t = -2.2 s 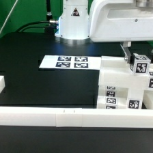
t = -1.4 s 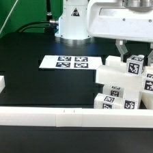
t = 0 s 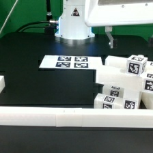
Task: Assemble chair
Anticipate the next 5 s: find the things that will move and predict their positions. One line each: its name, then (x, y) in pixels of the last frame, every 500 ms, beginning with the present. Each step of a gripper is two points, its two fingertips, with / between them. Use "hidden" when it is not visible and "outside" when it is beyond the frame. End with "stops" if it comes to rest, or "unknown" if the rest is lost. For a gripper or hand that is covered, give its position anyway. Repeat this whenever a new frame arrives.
white tagged cube nut: hidden hidden hidden hidden hidden hidden hidden hidden (117, 46) (129, 39) (139, 36)
gripper: (118, 47)/(149, 46) (119, 45)/(149, 43) (115, 47)/(142, 46) (106, 57)/(130, 56) (104, 59)/(128, 58) (105, 65)/(128, 64) (102, 73)/(124, 73) (109, 73)/(118, 74) (110, 52)/(120, 52) (125, 31)/(137, 30) (128, 36)/(140, 36)

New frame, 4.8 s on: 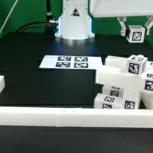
white tagged cube nut: (136, 34) (145, 39) (145, 41) (144, 48) (144, 49) (143, 49) (142, 51) (142, 51) (142, 52) stops
gripper: (128, 35)/(141, 35) (135, 40)/(148, 39) (138, 43)/(151, 42) (136, 50)/(148, 49) (136, 50)/(149, 49) (135, 50)/(147, 50) (134, 52)/(146, 52) (133, 54)/(146, 53) (133, 54)/(146, 53) (134, 53)/(147, 54) (136, 53)/(148, 55)

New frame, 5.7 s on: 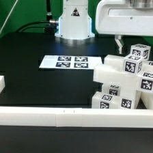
gripper: (126, 53)/outside (124, 54)/(150, 52) (128, 55)/(149, 51) (134, 53)/(145, 52) (134, 53)/(148, 53) (135, 53)/(148, 54) (137, 52)/(146, 55) (129, 52)/outside (125, 54)/outside (127, 56)/outside (135, 55)/(147, 55)

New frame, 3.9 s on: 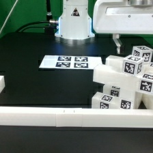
white chair assembly: (130, 84) (130, 84) (130, 84) (129, 84) (127, 83) (126, 82) (126, 82) (125, 82) (126, 82) (127, 81) (127, 81)
white tagged cube nut: (133, 65) (133, 65) (133, 65) (131, 65) (124, 64) (117, 63) (117, 62) (116, 62) (117, 61) (117, 60) (118, 59)
white tagged cube nut: (142, 55) (142, 54) (143, 54) (143, 54) (142, 55) (141, 56) (142, 56) (142, 56) (143, 56) (144, 56) (145, 56)
gripper: (125, 53)/outside (127, 55)/outside (135, 55)/(147, 54) (137, 55)/(151, 55) (135, 54)/(149, 56) (135, 55)/(148, 57) (129, 54)/outside (127, 55)/outside (129, 57)/outside (136, 57)/(147, 55) (137, 56)/(150, 56)

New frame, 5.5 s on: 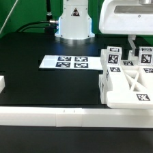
white chair assembly: (131, 80) (131, 79) (128, 81) (129, 84) (132, 97) (132, 100) (132, 100) (132, 100) (132, 100) (132, 97) (131, 90)
white tagged cube nut: (114, 56) (115, 56) (110, 57) (111, 60) (116, 73) (117, 76) (117, 76) (117, 76) (117, 76) (116, 72) (113, 64)
white tagged cube nut: (146, 56) (146, 56) (143, 57) (145, 60) (151, 73) (152, 76) (152, 76) (152, 76) (152, 76) (151, 73) (148, 65)
gripper: (139, 56)/(152, 56) (140, 55)/(152, 57) (141, 55)/outside (134, 55)/outside (130, 57)/outside (129, 56)/outside (121, 37)/outside (117, 40)/(149, 39) (113, 44)/(145, 43) (113, 51)/(144, 49) (109, 58)/(140, 57)

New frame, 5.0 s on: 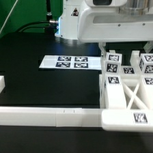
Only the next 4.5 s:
white chair assembly: (131, 90) (132, 84) stops
white tagged cube nut: (113, 64) (114, 60) stops
white tagged cube nut: (148, 65) (147, 60) stops
gripper: (109, 58)/(140, 57) (111, 61)/(141, 60) (112, 47)/(143, 45) (113, 39)/(145, 38) (130, 47)/outside (132, 47)/outside (141, 50)/outside (139, 55)/outside (137, 58)/outside (140, 58)/outside

